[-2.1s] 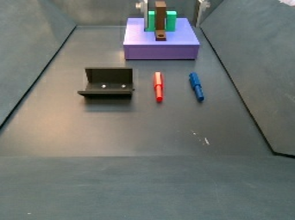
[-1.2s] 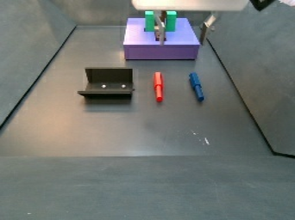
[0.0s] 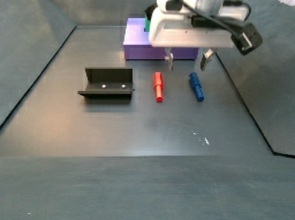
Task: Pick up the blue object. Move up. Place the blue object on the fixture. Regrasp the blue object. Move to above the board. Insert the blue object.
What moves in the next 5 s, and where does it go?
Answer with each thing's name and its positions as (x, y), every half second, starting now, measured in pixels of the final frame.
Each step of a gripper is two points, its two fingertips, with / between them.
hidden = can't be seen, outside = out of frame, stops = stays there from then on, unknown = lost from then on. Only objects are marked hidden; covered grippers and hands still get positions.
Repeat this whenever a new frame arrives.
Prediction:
blue peg: (196, 86) (196, 86) (196, 86) (196, 86) (199, 86) (202, 84) (206, 86) (207, 83) (208, 70) (199, 68) (180, 56)
gripper: (169, 68)/(199, 68) (171, 75)/(200, 75) (176, 79)/(205, 79) (180, 80)/(208, 80) (188, 80)/(201, 80) (189, 78)/(202, 78) (192, 80)/(206, 80) (193, 80)/(206, 80) (196, 65)/(211, 65) (187, 63)/(201, 62) (170, 48)/(186, 48)

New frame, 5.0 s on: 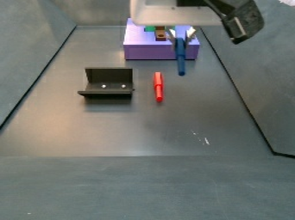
blue peg: (180, 56) (168, 52) (156, 49) (156, 49) (142, 49) (124, 56) (114, 60) (106, 64) (104, 67) (104, 69) (104, 69)
gripper: (170, 48)/(186, 48) (155, 35)/(171, 37) (149, 37)/(164, 41) (148, 37)/(163, 40) (135, 39)/(149, 42) (117, 45)/(132, 48) (106, 51)/(121, 53) (98, 53)/(113, 54) (97, 56)/(111, 57) (96, 59)/(111, 60) (93, 55)/(108, 57)

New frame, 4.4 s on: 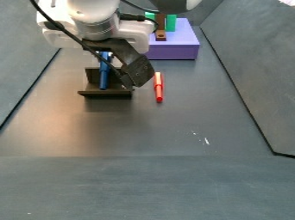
gripper: (96, 59)/(111, 60) (93, 56)/(108, 57) (95, 56)/(110, 57) (89, 58)/(116, 60) (83, 55)/(117, 58) (77, 48)/(112, 52) (64, 36)/(103, 41) (55, 35)/(95, 41) (50, 33)/(92, 39) (49, 36)/(91, 41) (51, 41)/(94, 45)

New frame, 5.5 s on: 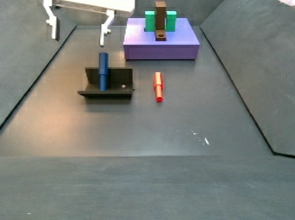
gripper: (56, 39)/(99, 45) (59, 41)/(102, 47) (74, 53)/(114, 56) (81, 58)/(119, 60) (88, 56)/(123, 58) (89, 60)/(121, 61) (87, 61)/(119, 62) (87, 61)/(119, 63) (90, 64)/(122, 65) (90, 64)/(122, 65) (99, 64)/(113, 64)

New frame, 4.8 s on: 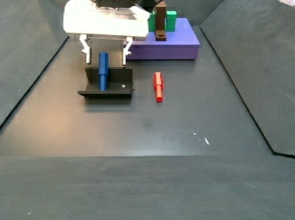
blue peg: (103, 71) (103, 70) (103, 68) (103, 65) (97, 33) hidden hidden hidden hidden hidden hidden
gripper: (90, 63)/(122, 65) (97, 63)/(111, 64) (94, 60)/(108, 61) (95, 60)/(110, 61) (89, 28)/(106, 29) outside outside outside outside outside outside

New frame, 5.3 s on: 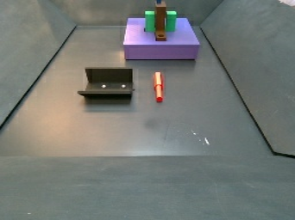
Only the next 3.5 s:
blue peg: (159, 0) hidden (156, 1) (157, 2) (157, 4) (158, 8) (158, 13) (157, 16)
gripper: outside outside outside outside outside outside (151, 6)/(161, 5) (150, 10)/(160, 9)

